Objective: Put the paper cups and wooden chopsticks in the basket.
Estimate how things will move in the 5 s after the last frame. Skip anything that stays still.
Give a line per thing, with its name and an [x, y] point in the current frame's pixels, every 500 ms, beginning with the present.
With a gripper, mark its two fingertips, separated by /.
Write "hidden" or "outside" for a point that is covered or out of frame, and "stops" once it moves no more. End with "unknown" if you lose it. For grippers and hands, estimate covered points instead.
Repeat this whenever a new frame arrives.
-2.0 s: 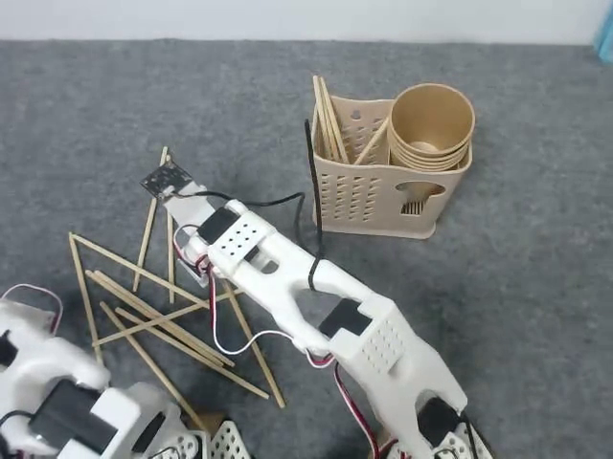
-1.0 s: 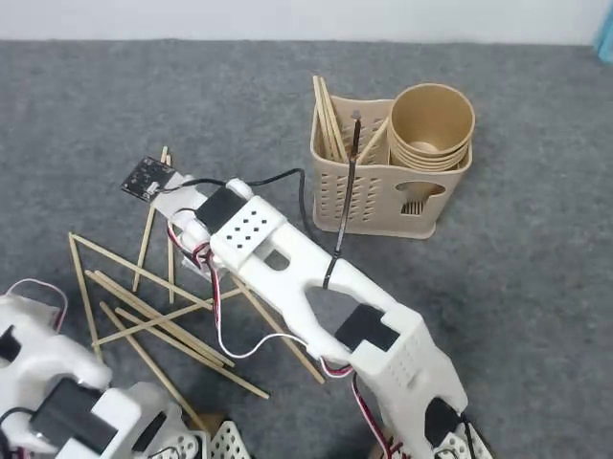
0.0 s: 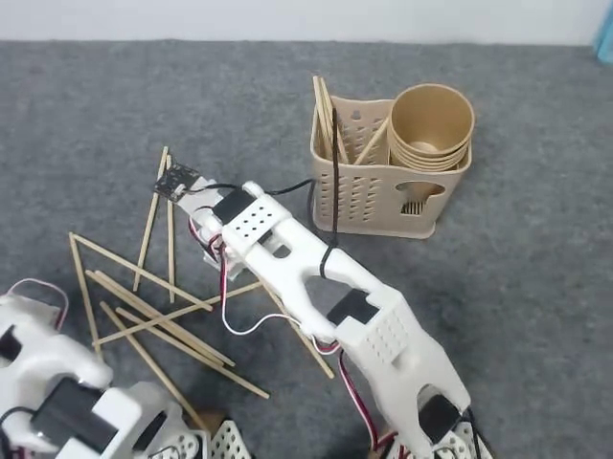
wooden chopstick: [286, 313] [289, 311] [291, 309] [295, 306] [303, 295] [311, 284] [344, 207] [386, 97] [385, 65] [371, 93] [375, 142]
right gripper: [237, 279]/[253, 264] [242, 276]/[256, 264] [248, 272]/[258, 263] [255, 269]/[263, 262] [265, 263]/[274, 256] [276, 258]/[285, 251] [311, 174]/[323, 168] [358, 49]/[373, 46] [367, 0]/[383, 0] [356, 11]/[375, 10] [350, 52]/[380, 48]

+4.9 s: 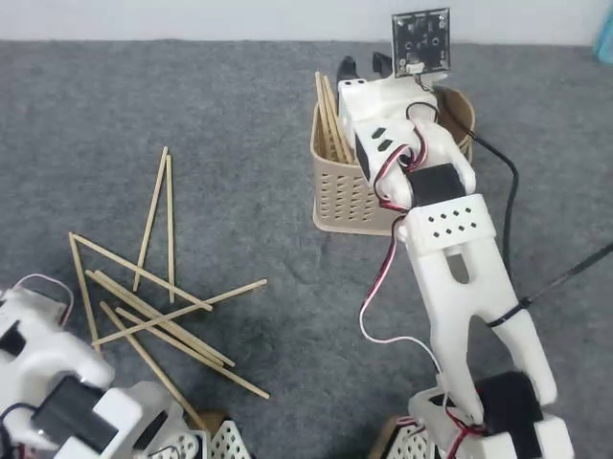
wooden chopstick: [142, 272] [142, 272] [142, 272] [142, 272] [141, 275] [140, 277] [152, 280] [193, 277] [280, 251] [335, 277] [341, 288]
wooden chopstick: [179, 313] [179, 313] [179, 313] [179, 313] [179, 315] [184, 322] [195, 334] stops
right gripper: [348, 57]/[377, 54] [294, 156]/[320, 143] [219, 288]/[239, 266] [193, 310]/[208, 288] [187, 317]/[201, 297] [183, 322]/[194, 306] [188, 313]/[194, 304] [218, 299]/[223, 290] [305, 285]/[313, 277] [358, 314]/[371, 302] [329, 304]/[348, 288]

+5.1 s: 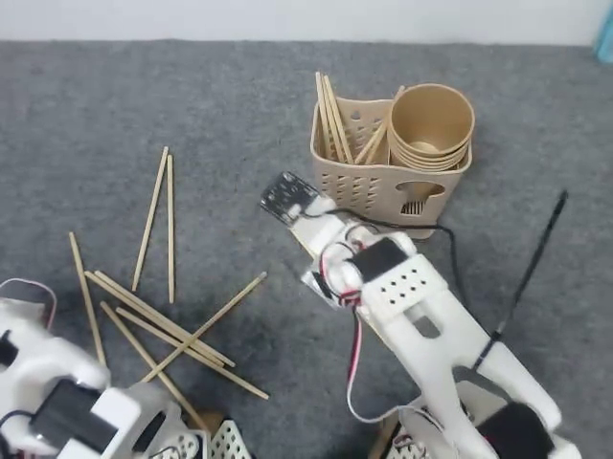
wooden chopstick: [341, 289] [341, 289] [337, 276] [333, 263] [335, 251] [365, 162] [386, 80] [356, 113] [371, 141] stops
left gripper: [21, 336]/[31, 330] [21, 336]/[31, 330] [21, 336]/[31, 330] [22, 336]/[31, 330] [23, 335]/[33, 329] [24, 334]/[34, 328] [24, 333]/[34, 328] [25, 332]/[35, 326] [25, 332]/[35, 326] [27, 333]/[36, 327] [35, 302]/[52, 292]
right gripper: [324, 302]/[343, 285] [303, 273]/[323, 257] [304, 260]/[320, 247] [305, 246]/[318, 236] [308, 231]/[319, 224] [350, 122]/[363, 118] [387, 25]/[401, 24] [360, 72]/[374, 71] [366, 63]/[405, 55] [312, 235]/[331, 227] [307, 251]/[322, 244]

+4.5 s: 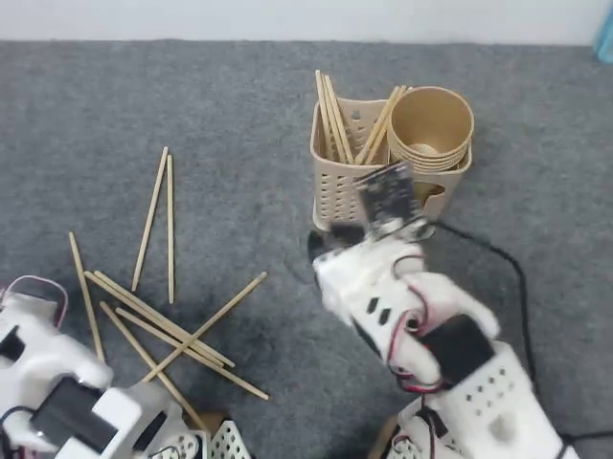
wooden chopstick: [88, 308] [88, 308] [88, 308] [88, 308] [88, 308] [90, 309] [78, 302] [61, 279] [55, 244] [46, 154] [135, 94]
left gripper: [27, 333]/[36, 327] [35, 302]/[52, 292] [43, 271]/[67, 257] [52, 262]/[79, 246] [58, 263]/[82, 250] [61, 262]/[76, 254] [46, 251]/[54, 247] [28, 226]/[37, 221] [21, 186]/[30, 181] [4, 85]/[15, 79] [93, 48]/[109, 43]
right gripper: [312, 235]/[331, 227] [307, 251]/[322, 244] [303, 266]/[312, 262] [301, 273]/[308, 269] stops

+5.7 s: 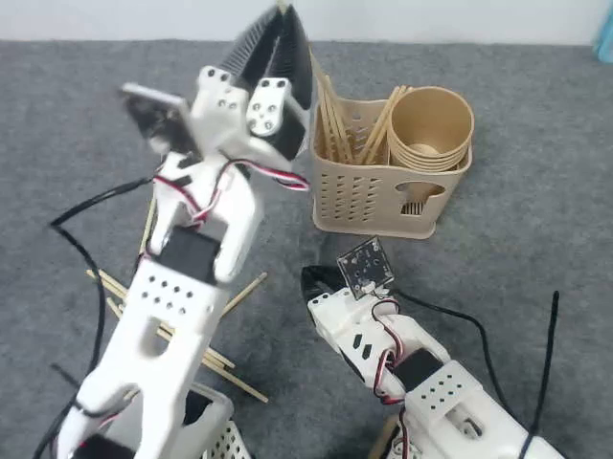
wooden chopstick: [312, 65] [319, 90] [325, 116] [330, 136] stops
left gripper: [277, 9]/[290, 6] [227, 27]/[251, 21] [176, 46]/[212, 36] [129, 72]/[172, 58] [92, 124]/[132, 112] [106, 164]/[140, 152] [132, 184]/[163, 171] [147, 189]/[176, 181] [153, 186]/[182, 178] [163, 187]/[186, 181] [169, 183]/[178, 180]

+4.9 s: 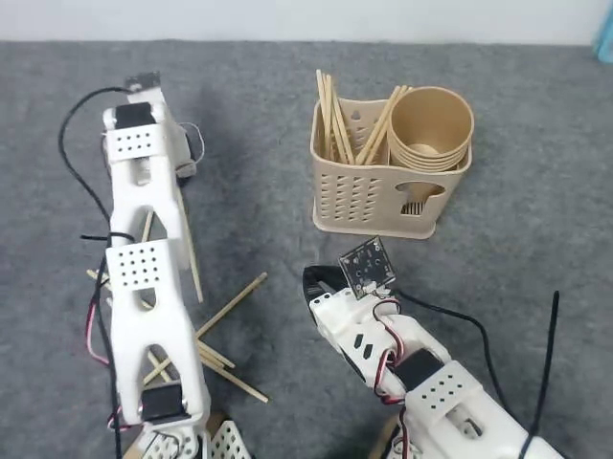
wooden chopstick: [186, 229] [170, 228] [152, 216] [152, 172] [213, 108] [308, 68] [336, 98] [348, 131] [359, 141] stops
left gripper: [172, 186]/[181, 184] [156, 170]/[164, 167] [137, 148]/[146, 145] [130, 117]/[142, 113] [185, 64]/[199, 60] [281, 11]/[294, 10] [324, 50]/[336, 50] [312, 79]/[353, 86] [168, 74]/[213, 68] [103, 99]/[144, 87] [125, 140]/[159, 131]

